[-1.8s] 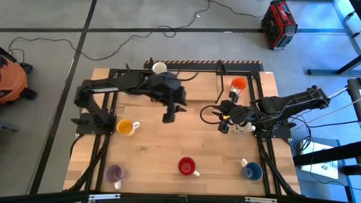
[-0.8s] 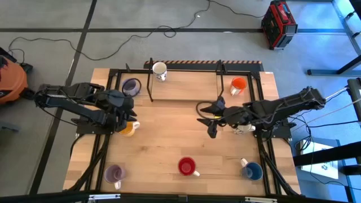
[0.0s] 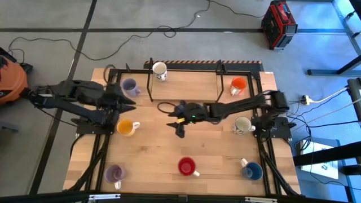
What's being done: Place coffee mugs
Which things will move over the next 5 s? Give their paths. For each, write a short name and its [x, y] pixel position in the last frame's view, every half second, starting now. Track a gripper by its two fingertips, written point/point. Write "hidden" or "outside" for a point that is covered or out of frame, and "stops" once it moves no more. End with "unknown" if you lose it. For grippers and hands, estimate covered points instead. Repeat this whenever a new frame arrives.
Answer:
white mug with yellow interior: [127, 128] [127, 128] [127, 128] [127, 128] [126, 129] [127, 127] [127, 126] [127, 124] [139, 113] [154, 99] [169, 86]
robot's left gripper: [136, 104]/[136, 108] [131, 99]/[131, 103] [131, 100]/[131, 104] [131, 101]/[131, 105] [131, 100]/[131, 104] [131, 100]/[131, 105] [131, 99]/[131, 103] [131, 98]/[131, 102] [131, 96]/[131, 101] [132, 92]/[132, 97] [131, 88]/[132, 92]
robot's right gripper: [166, 125]/[168, 117] [145, 123]/[146, 115] [135, 124]/[137, 117] [136, 130]/[138, 123] [136, 133]/[136, 130] [136, 133]/[136, 132] [136, 130]/[136, 129] [138, 128]/[138, 127] [141, 124]/[142, 122] [157, 119]/[158, 118] [177, 97]/[177, 96]

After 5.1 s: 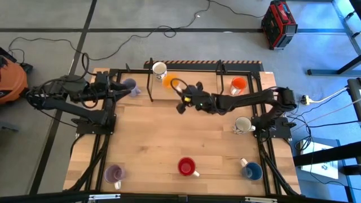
white mug with yellow interior: [171, 83] [175, 76] [177, 71] stops
robot's left gripper: [131, 87]/[132, 91] [133, 88]/[134, 92] [135, 89]/[136, 93] [135, 89]/[136, 93] [135, 88]/[136, 92] [135, 88]/[136, 93] [143, 98]/[144, 103] [158, 105]/[159, 109] [131, 72]/[134, 74] [127, 78]/[130, 79] [158, 81]/[160, 83]
robot's right gripper: [177, 92]/[178, 91] [180, 81]/[181, 81] [177, 80]/[178, 79] [178, 80]/[179, 79] [175, 83]/[180, 81] [176, 87]/[182, 83] [182, 113]/[185, 107] [195, 126]/[198, 119] [199, 126]/[202, 119] [200, 127]/[203, 120] [215, 106]/[219, 100]

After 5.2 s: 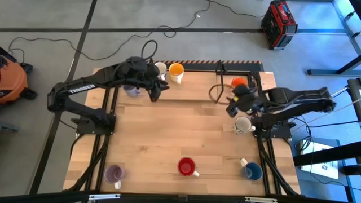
white mug with orange interior: [238, 86] [238, 86] [238, 86] [238, 86] [238, 86] [238, 86] [240, 83] [229, 101] [223, 110] hidden [208, 123]
robot's left gripper: [168, 84]/[169, 87] [175, 86]/[176, 90] [175, 86]/[176, 89] [175, 86]/[176, 89] [175, 86]/[176, 89] [175, 86]/[176, 89] [175, 87]/[176, 90] [176, 87]/[177, 90] [177, 95]/[178, 99] [178, 101]/[178, 105] [179, 102]/[179, 106]
robot's right gripper: [226, 98]/[231, 93] [232, 93]/[238, 92] [236, 90]/[241, 87] [238, 93]/[241, 88] [239, 95]/[239, 92] [240, 93]/[240, 93] [242, 92]/[242, 92] [238, 106]/[238, 106] [215, 125]/[215, 125] [211, 130]/[211, 130] [212, 130]/[211, 127]

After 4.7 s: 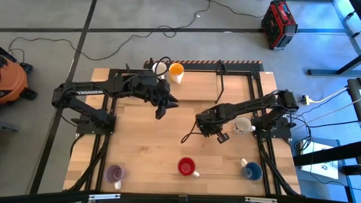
white mug with orange interior: hidden [208, 123] [208, 123] [208, 123] [208, 123] [207, 122] [207, 120] [205, 120] [199, 113] [182, 109] [180, 118]
robot's left gripper: [178, 102]/[178, 106] [179, 102]/[179, 106] [177, 102]/[177, 106] [167, 104]/[167, 108] [162, 105]/[161, 110] [162, 105]/[161, 109] [162, 104]/[161, 108] [160, 103]/[159, 108] [146, 99]/[145, 104] [145, 101]/[144, 106] [148, 102]/[148, 106]
robot's right gripper: [211, 131]/[211, 131] [212, 129]/[210, 125] [217, 133]/[217, 127] [209, 142]/[214, 137] [205, 141]/[211, 138] [201, 134]/[207, 131] [203, 130]/[204, 130] [199, 132]/[200, 132] [187, 117]/[187, 117] [172, 116]/[173, 116] [174, 132]/[174, 132]

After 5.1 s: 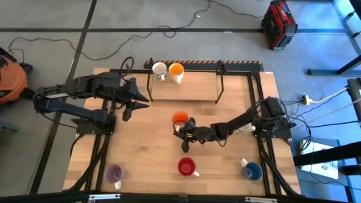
white mug with orange interior: [180, 120] [178, 122] [178, 123] [179, 122] [180, 120] [181, 119] [181, 117] [182, 116] [181, 115] [179, 115] [182, 106]
robot's right gripper: [173, 133]/[174, 133] [172, 135]/[172, 134] [172, 137]/[173, 136] [176, 137]/[178, 132] [182, 138]/[185, 133] [181, 132]/[185, 127] [185, 129]/[190, 125] [182, 128]/[187, 124] [182, 126]/[186, 123] [183, 124]/[184, 123] [186, 118]/[187, 117]

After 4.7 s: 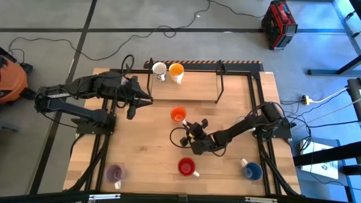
white mug with orange interior: [179, 115] [185, 99] [191, 84] [193, 76] [192, 74] stops
robot's left gripper: [153, 99]/[153, 103] [153, 99]/[152, 103] [152, 99]/[153, 103] [152, 98]/[153, 102] [153, 97]/[153, 101] [153, 97]/[153, 101] [153, 97]/[153, 101] [153, 97]/[153, 101] [153, 103]/[153, 107] [160, 117]/[160, 121] [164, 115]/[164, 118]
robot's right gripper: [183, 124]/[184, 123] [188, 110]/[189, 109] [193, 90]/[194, 90] [194, 83]/[195, 82] [193, 81]/[194, 81] [191, 81]/[193, 81] [190, 81]/[195, 80] [190, 84]/[196, 82] [194, 105]/[198, 101] [230, 128]/[233, 124] [253, 131]/[256, 126]

